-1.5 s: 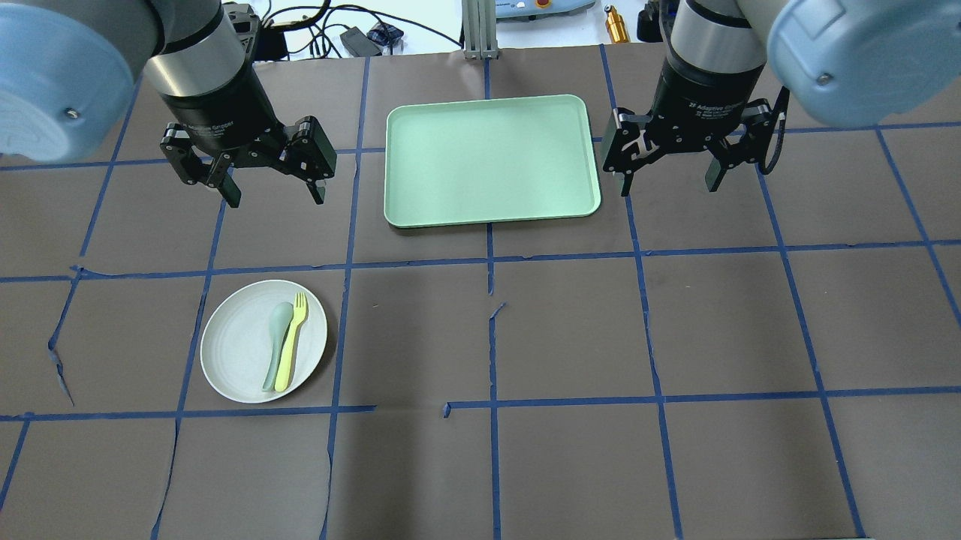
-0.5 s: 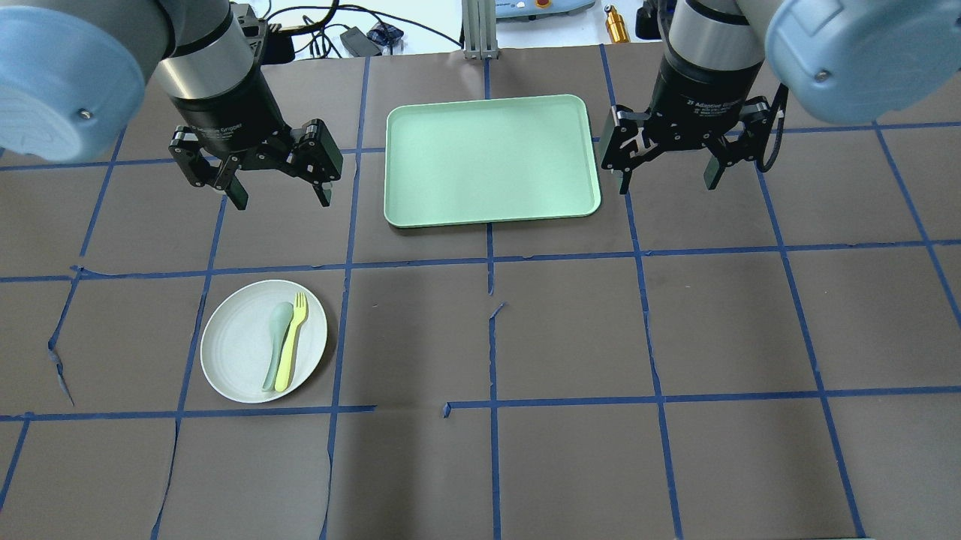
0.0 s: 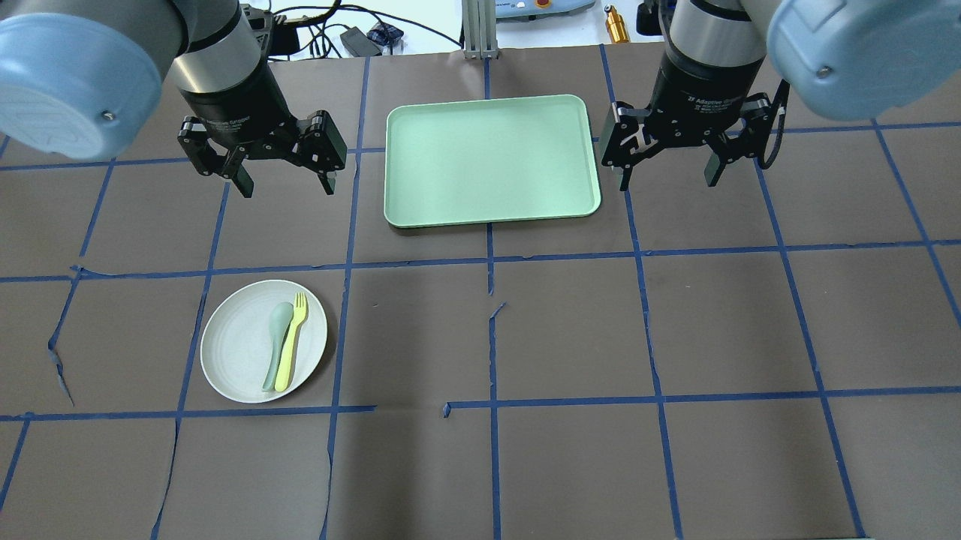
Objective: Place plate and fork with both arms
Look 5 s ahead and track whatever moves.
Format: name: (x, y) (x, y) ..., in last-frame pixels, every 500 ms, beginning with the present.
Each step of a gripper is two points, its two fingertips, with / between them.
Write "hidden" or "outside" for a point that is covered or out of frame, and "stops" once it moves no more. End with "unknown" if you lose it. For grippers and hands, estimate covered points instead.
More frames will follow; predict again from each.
white round plate: (264, 341) (264, 341) (264, 341) (264, 341) (264, 341) (264, 341) (264, 341) (263, 324) (261, 290) (259, 256) (336, 185)
yellow plastic fork: (291, 342) (291, 342) (291, 342) (291, 342) (291, 342) (291, 342) (291, 342) (291, 325) (290, 291) (289, 257) (361, 185)
pale green spoon: (278, 343) (278, 343) (278, 343) (278, 343) (278, 343) (278, 343) (278, 343) (277, 327) (274, 294) (272, 261) (344, 193)
robot's left gripper: (255, 193)/(329, 189) (259, 198)/(333, 194) (259, 203)/(332, 199) (231, 200)/(303, 192) (154, 235)/(215, 227) (156, 300)/(204, 294) (184, 328)/(222, 324) (199, 335)/(224, 334) (209, 328)/(211, 328) (197, 276)/(199, 276) (270, 184)/(272, 183)

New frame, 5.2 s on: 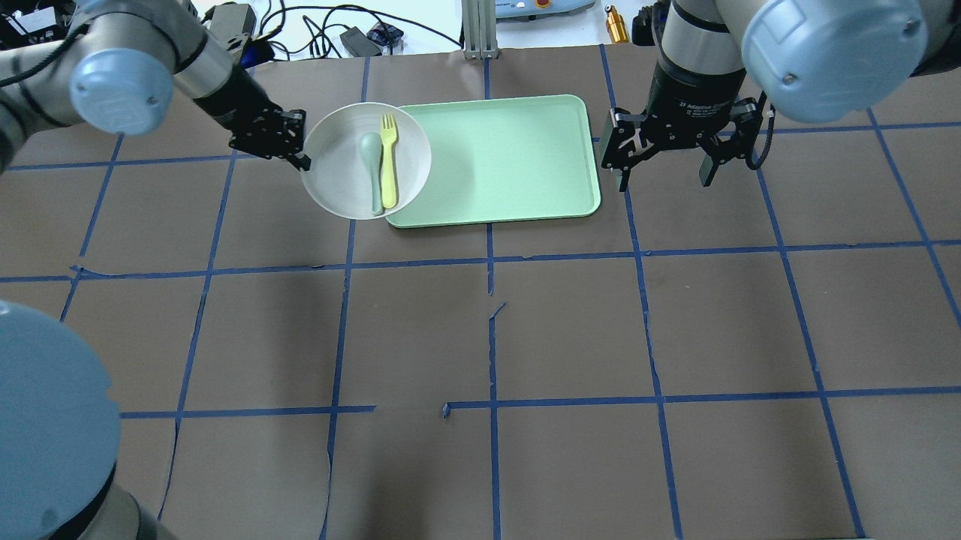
white round plate: (366, 160) (439, 155) (487, 153) (491, 157) (495, 161) stops
yellow plastic fork: (389, 160) (458, 156) (503, 154) (507, 158) (511, 161) stops
pale green spoon: (372, 170) (442, 164) (488, 162) (493, 165) (497, 169) stops
robot's left gripper: (305, 168)/(307, 168) (402, 147)/(403, 147) (436, 163)/(437, 162) (434, 160)/(451, 156) (350, 146)/(399, 140) (298, 161)/(350, 156) (295, 171)/(347, 166) stops
robot's right gripper: (624, 185)/(699, 181) (622, 188)/(697, 185) (621, 188)/(696, 185) (614, 172)/(686, 170) (586, 119)/(648, 117) (541, 123)/(569, 121) (513, 150)/(535, 149) (503, 167)/(524, 166) (508, 167)/(529, 166) stops

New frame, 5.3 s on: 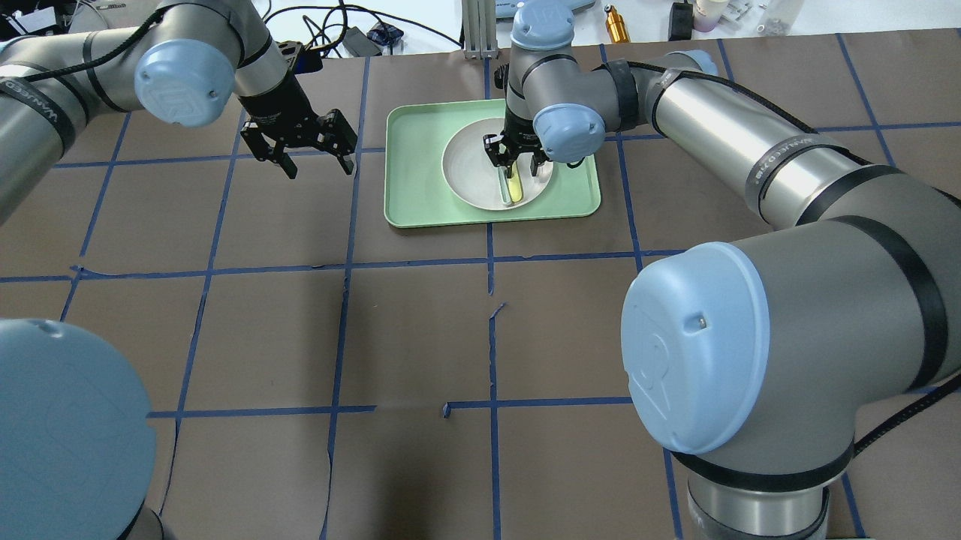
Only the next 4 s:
yellow plastic fork: (514, 164) (514, 164) (517, 163) (523, 160) (539, 128) (561, 129) (570, 147) (575, 156) (575, 156)
robot's left gripper: (297, 176)/(349, 171) (296, 176)/(348, 171) (296, 176)/(348, 171) (296, 175)/(348, 171) (296, 174)/(348, 170) (300, 175)/(351, 171) (301, 175)/(352, 171) (296, 170)/(349, 166) (262, 167)/(324, 164)
robot's right gripper: (511, 173)/(533, 171) (510, 173)/(533, 171) (512, 174)/(533, 172) (520, 171)/(524, 171) (537, 138)/(541, 138) (561, 149)/(566, 148) (560, 160)/(570, 160) (557, 136)/(601, 135) (593, 133)/(657, 128)

